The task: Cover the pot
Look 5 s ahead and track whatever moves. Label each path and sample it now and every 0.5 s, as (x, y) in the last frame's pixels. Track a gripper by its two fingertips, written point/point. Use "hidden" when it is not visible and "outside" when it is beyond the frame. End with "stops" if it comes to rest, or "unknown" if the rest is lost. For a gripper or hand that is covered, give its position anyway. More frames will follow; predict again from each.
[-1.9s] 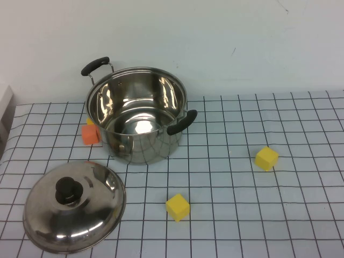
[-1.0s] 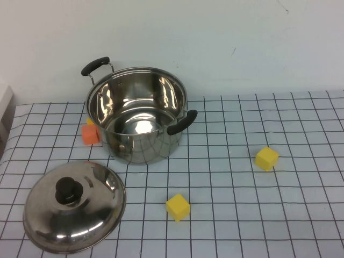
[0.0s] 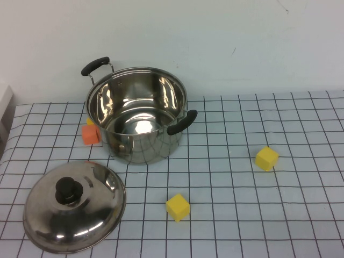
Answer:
steel lid with black knob: (75, 207) (75, 207) (75, 207) (75, 207) (75, 207) (61, 196) (63, 133) (91, 84) (126, 90) (134, 93) (141, 95)
robot's left gripper: outside outside outside (35, 145)/(62, 145) (57, 176)/(87, 176) (57, 166)/(73, 165) (25, 84)/(44, 81) (95, 40)/(112, 40) (131, 62)/(145, 62) (134, 60)/(148, 60) (135, 62)/(149, 62)

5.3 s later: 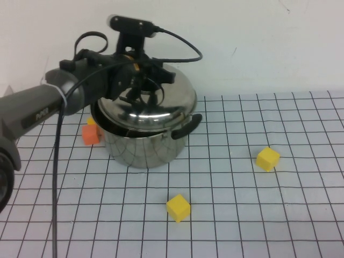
steel lid with black knob: (147, 97) (149, 98) (146, 97) (147, 97) (148, 100) (149, 104) (152, 101) (156, 96) (148, 100) (149, 94) (149, 101)
steel pot with black handles: (142, 117) (146, 119) (146, 119) (146, 119) (148, 119) (150, 119) stops
robot's left gripper: (156, 66)/(170, 69) (154, 67)/(168, 69) (150, 69)/(164, 70) (151, 68)/(165, 69) (147, 74)/(162, 75) (155, 71)/(169, 73) (155, 67)/(169, 69) (161, 60)/(175, 63) (151, 64)/(165, 66) (147, 55)/(161, 58) (151, 67)/(165, 69)

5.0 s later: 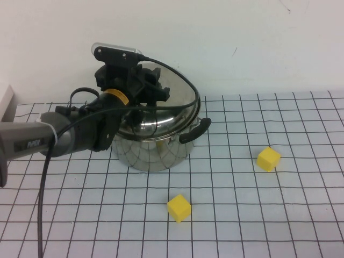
steel lid with black knob: (149, 101) (151, 103) (154, 106) stops
robot's left gripper: (151, 67)/(165, 69) (154, 72)/(168, 75) (160, 74)/(174, 77) (131, 44)/(159, 45) (113, 24)/(117, 24) (59, 37)/(59, 37) (13, 186)/(13, 186) (2, 219)/(2, 219) outside outside outside

